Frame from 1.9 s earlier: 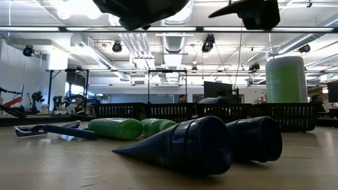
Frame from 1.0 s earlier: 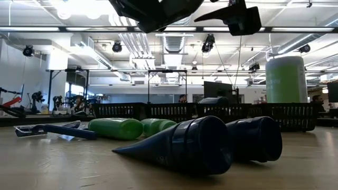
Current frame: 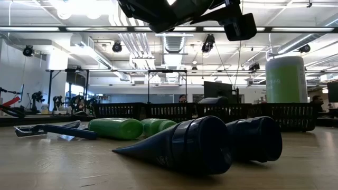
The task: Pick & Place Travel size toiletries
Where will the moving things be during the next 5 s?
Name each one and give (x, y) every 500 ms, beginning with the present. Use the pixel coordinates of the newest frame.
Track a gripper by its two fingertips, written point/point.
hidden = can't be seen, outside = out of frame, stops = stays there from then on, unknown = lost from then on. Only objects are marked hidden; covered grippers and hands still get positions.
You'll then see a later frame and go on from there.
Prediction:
gray tube: (190, 7) (214, 39) (238, 70) (236, 83) (234, 97) stops
green bottle: (115, 129) (115, 129) (115, 129) (115, 129) (115, 129) (115, 129) (115, 129) (125, 94) (135, 60) hidden hidden
robot's left gripper: (173, 27)/(177, 21) (159, 39)/(165, 31) (130, 65)/(128, 59) (112, 66)/(106, 61) (101, 66)/(92, 54) (120, 76)/(97, 69) (126, 118)/(105, 124) (121, 131)/(99, 137) (131, 65)/(137, 57) (158, 89)/(167, 81) (161, 93)/(176, 82)
robot's right gripper: outside/(190, 21) (195, 20)/(206, 39) (232, 64)/(245, 70) (222, 86)/(241, 90) (216, 80)/(242, 86) (222, 60)/(242, 66) (232, 44)/(250, 52) (233, 47)/(254, 55) (233, 45)/(253, 53) (228, 26)/(250, 39) (228, 20)/(251, 35)

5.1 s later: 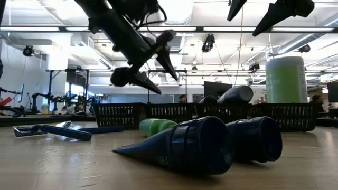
green bottle: (159, 128) (159, 128) (159, 128) (160, 128) (161, 128) (162, 128) (168, 94) hidden hidden hidden hidden
robot's left gripper: (162, 90)/(178, 77) (159, 63)/(132, 57) (176, 98)/(145, 104) (168, 131)/(141, 137) (159, 132)/(140, 134) (172, 130)/(149, 133) (158, 110)/(156, 108) (168, 86)/(177, 81) (163, 100)/(178, 93) (137, 72)/(120, 51) (65, 115)/(24, 118)
robot's right gripper: (229, 21)/(253, 36) (236, 25)/(257, 39) (237, 26)/(261, 41) (241, 23)/(263, 38) (245, 27)/(268, 40) (245, 28)/(268, 41) (249, 29)/(273, 41) (246, 22)/(270, 35) (247, 22)/(270, 34) (247, 22)/(271, 35) (250, 24)/(271, 35)

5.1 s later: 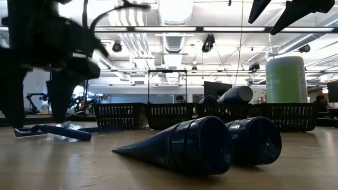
blue razor: (52, 131) (52, 131) (52, 131) (47, 132) (69, 106) (110, 64) (149, 14) hidden hidden hidden hidden
blue razor: (87, 129) (92, 128) stops
robot's left gripper: (61, 122)/(24, 127) (65, 122)/(39, 127) (66, 116)/(42, 120) (51, 136)/(21, 141) (42, 137)/(38, 138) (65, 95)/(61, 94) (166, 6)/(166, 2) outside outside outside outside
robot's right gripper: (250, 24)/(271, 35) (249, 23)/(272, 36) (250, 26)/(272, 37) (254, 32)/(274, 41) (252, 31)/(275, 42) (254, 29)/(274, 40) outside/(232, 3) outside outside outside outside

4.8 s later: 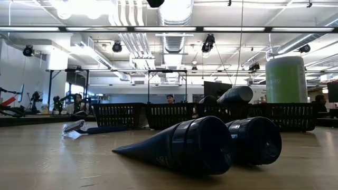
robot's left gripper: outside outside outside (144, 43)/(147, 26) (114, 63)/(112, 53) (103, 85)/(106, 76) (92, 105)/(103, 98) (94, 138)/(108, 142) (89, 136)/(95, 138) (88, 139)/(88, 139) (119, 41)/(119, 39)
robot's right gripper: outside outside outside (260, 54)/(262, 55) (272, 100)/(277, 100) (265, 101)/(280, 103) (240, 80)/(260, 85) (234, 62)/(254, 69) (237, 61)/(255, 67) (235, 58)/(253, 66) (198, 11)/(211, 34)

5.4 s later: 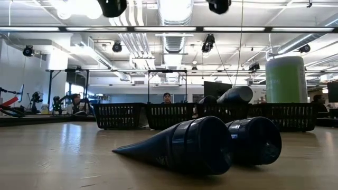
blue razor: hidden hidden hidden hidden (203, 6) (241, 47) (278, 89) hidden hidden hidden hidden
dark blue tube: (181, 146) (181, 146) (181, 146) (181, 146) (181, 146) (181, 146) (181, 146) (181, 146) (180, 146) (178, 146) (169, 133)
robot's left gripper: outside outside outside outside outside (159, 19)/outside (142, 41)/(150, 21) (130, 32)/(112, 12) (154, 56)/(106, 45) (216, 120)/(150, 115) (210, 166)/(171, 179)
robot's right gripper: outside outside outside outside outside (241, 51)/(242, 52) (269, 99)/(272, 99) (255, 92)/(272, 96) (252, 59)/(272, 71) (277, 58)/(297, 72) (277, 59)/(293, 71)

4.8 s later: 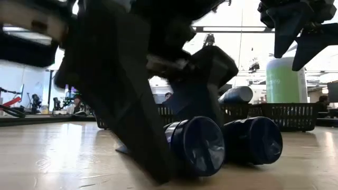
dark blue tube: (177, 147) (157, 113) (137, 79) (128, 88) hidden hidden hidden hidden hidden hidden hidden
robot's left gripper: (225, 157)/(177, 172) (180, 143)/(156, 147) (145, 59)/(152, 54) (130, 94)/(138, 90) (138, 89)/(153, 80) (180, 16)/outside (226, 61)/(210, 53) (145, 73)/(124, 69) (100, 58)/(83, 53) (84, 53)/(64, 47) (82, 51)/(61, 46)
robot's right gripper: (278, 58)/(295, 71) (278, 60)/(293, 70) (273, 57)/(287, 67) (266, 52)/(282, 64) (265, 51)/(283, 64) (267, 51)/(283, 63) (269, 25)/(287, 47) (284, 27)/(305, 57) (258, 34)/(297, 75) (212, 98)/(276, 128) (227, 157)/(271, 159)

